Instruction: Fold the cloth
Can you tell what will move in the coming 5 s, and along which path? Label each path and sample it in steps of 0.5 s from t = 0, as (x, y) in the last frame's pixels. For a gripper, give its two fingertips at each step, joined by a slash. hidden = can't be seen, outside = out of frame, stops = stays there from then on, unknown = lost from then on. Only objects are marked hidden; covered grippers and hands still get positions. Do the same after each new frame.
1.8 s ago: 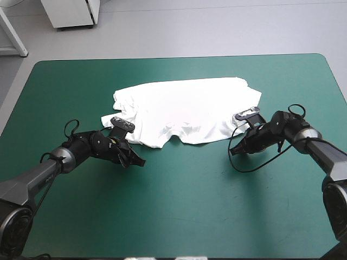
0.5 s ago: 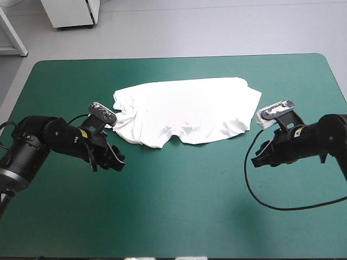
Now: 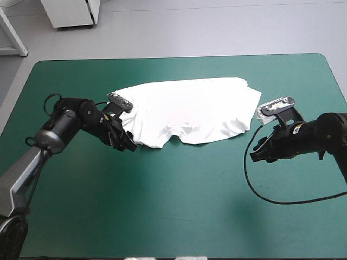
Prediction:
white t-shirt: (184, 110) (184, 110) (184, 110) (184, 110) (184, 110) (184, 110) (183, 111) (182, 113) (172, 100) (170, 103) (179, 129)
left gripper: (132, 136)/(120, 130) (137, 135)/(120, 128) (134, 134)/(122, 129) (131, 133)/(124, 130) (129, 133)/(126, 131) (129, 133)/(126, 131) (130, 133)/(127, 131) (124, 114)/(121, 111) (76, 53)/(72, 48) (55, 22)/(50, 16) (76, 30)/(72, 25)
right gripper: (254, 149)/(266, 138) (257, 144)/(268, 133) (252, 135)/(262, 126) (246, 126)/(256, 118) (242, 123)/(252, 116) (239, 129)/(251, 125) (237, 130)/(244, 128) (240, 111)/(243, 109) (264, 57)/(266, 52) (275, 32)/(278, 27) (268, 44)/(271, 39)

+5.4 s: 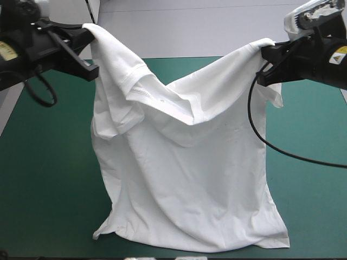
white t-shirt: (187, 151) (187, 138) (187, 147) stops
left gripper: (95, 36)/(91, 31) (128, 31)/(126, 27) (143, 56)/(141, 54) (146, 69)/(143, 66) (144, 82)/(140, 76) (131, 102)/(125, 91) (118, 145)/(111, 135) (106, 188)/(97, 178) (100, 202)/(93, 196) (98, 201)/(94, 198) (98, 201)/(95, 199)
right gripper: (262, 54)/(265, 49) (246, 54)/(249, 51) (239, 69)/(241, 66) (238, 80)/(241, 78) (242, 89)/(247, 82) (253, 102)/(258, 89) (259, 134)/(264, 120) (265, 165)/(270, 150) (268, 185)/(272, 172) (268, 200)/(272, 188) (271, 205)/(274, 201)

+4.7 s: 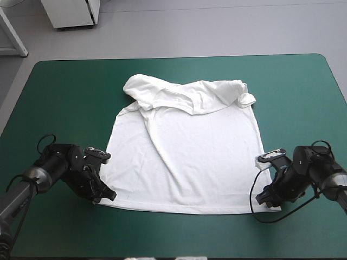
white t-shirt: (187, 150) (186, 149) (186, 146) (182, 142) (170, 132) (159, 121) (171, 102) (174, 64) (177, 34) (184, 60) (186, 94)
left gripper: (98, 201)/(95, 199) (98, 198)/(96, 196) (102, 183)/(99, 180) (95, 156)/(92, 153) (53, 90)/(50, 85) (14, 28)/(11, 21) outside outside outside (117, 53)/(115, 50) (112, 109)/(110, 106)
right gripper: (268, 205)/(272, 193) (269, 202)/(272, 199) (258, 189)/(261, 186) (255, 159)/(258, 157) (278, 78)/(281, 76) (299, 2)/(303, 0) outside outside outside (259, 62)/(261, 60) (263, 109)/(265, 106)

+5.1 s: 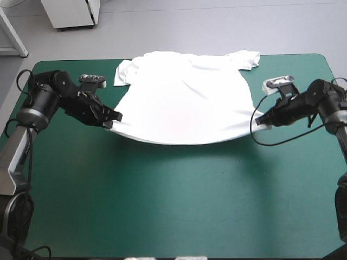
white t-shirt: (187, 100) (191, 122) (190, 138) (190, 145) (191, 148) stops
left gripper: (111, 125)/(108, 122) (104, 176)/(101, 173) (94, 216)/(92, 213) (92, 225)/(90, 223) (98, 214)/(93, 207) (111, 178)/(103, 164) (127, 135)/(122, 121) (132, 132)/(130, 120) (130, 132)/(128, 126) stops
right gripper: (264, 122)/(266, 120) (275, 176)/(278, 174) (277, 203)/(279, 201) (280, 221)/(282, 219) (282, 219)/(285, 212) (281, 194)/(284, 178) (272, 149)/(271, 133) (263, 130)/(263, 115) (259, 130)/(260, 116) (253, 124)/(255, 115) (255, 124)/(257, 122)

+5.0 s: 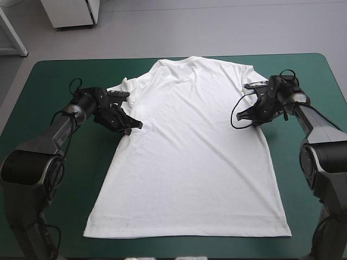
white t-shirt: (191, 149) (188, 146) (176, 125) (170, 102) (176, 77) (181, 52) (187, 75) (188, 95) (185, 112) (186, 127) (186, 140)
left gripper: (130, 133)/(127, 130) (119, 109)/(117, 107) (96, 83)/(94, 79) (86, 57)/(84, 53) (97, 33)/(95, 29) (109, 9)/(107, 5) (121, 43)/(119, 40) (120, 81)/(118, 78) (115, 132)/(113, 130) (112, 160)/(109, 157) (108, 178)/(106, 176)
right gripper: (254, 125)/(256, 123) (262, 113)/(264, 111) (259, 75)/(262, 72) (258, 44)/(261, 40) (261, 26)/(263, 22) (263, 7)/(266, 4) (258, 41)/(261, 39) (261, 80)/(263, 77) (257, 124)/(259, 122) (260, 160)/(262, 157) (262, 178)/(265, 175)

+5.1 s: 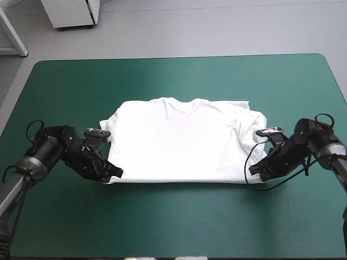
left gripper: (107, 180)/(105, 178) (108, 158)/(100, 146) (106, 120)/(97, 112) (110, 125)/(105, 117) (109, 126)/(107, 124) (120, 119)/(118, 117) (131, 115)/(129, 112) (139, 123)/(137, 120) (147, 127)/(137, 124) (147, 115)/(135, 113) (143, 111)/(131, 111)
right gripper: (262, 179)/(265, 177) (262, 168)/(266, 154) (262, 156)/(266, 139) (260, 157)/(262, 140) (260, 157)/(262, 140) (260, 157)/(262, 140) (260, 157)/(262, 140) (260, 157)/(262, 140) (260, 157)/(262, 140) (263, 140)/(266, 126) (260, 122)/(261, 110)

